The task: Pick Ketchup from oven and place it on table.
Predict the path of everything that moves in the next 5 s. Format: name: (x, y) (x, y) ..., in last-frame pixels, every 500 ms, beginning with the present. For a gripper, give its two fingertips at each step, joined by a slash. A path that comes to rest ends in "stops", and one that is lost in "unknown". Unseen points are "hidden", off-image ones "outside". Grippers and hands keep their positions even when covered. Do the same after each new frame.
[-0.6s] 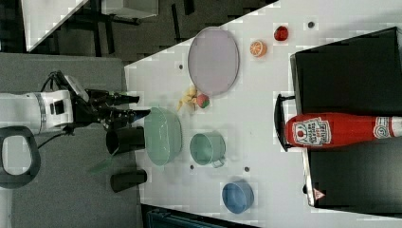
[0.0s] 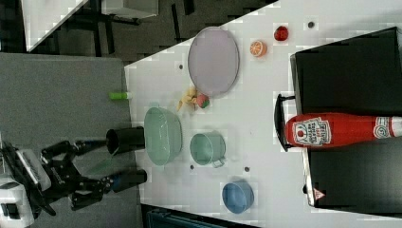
red ketchup bottle: (345, 130) (345, 130) (345, 130) (345, 130) (347, 130) (349, 131) (336, 134) (265, 114) (176, 87) (187, 104) (212, 122)
robot gripper: (108, 142)/(121, 178) (186, 134)/(199, 173) (260, 125)/(274, 167) (291, 107)/(304, 149) (307, 109)/(315, 148) (322, 112)/(326, 147) (307, 115)/(314, 149) (241, 102)/(251, 132) (158, 84)/(173, 108) (174, 103)/(187, 120) (198, 118)/(211, 132)

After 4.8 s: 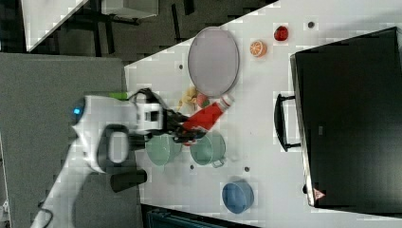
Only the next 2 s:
red ketchup bottle: (205, 119) (223, 126) (242, 132) (252, 136) (252, 137)
robot gripper: (195, 119)/(207, 132) (204, 117)/(216, 131) (212, 114)/(226, 130) (191, 108)/(207, 127) (130, 97)/(150, 120)

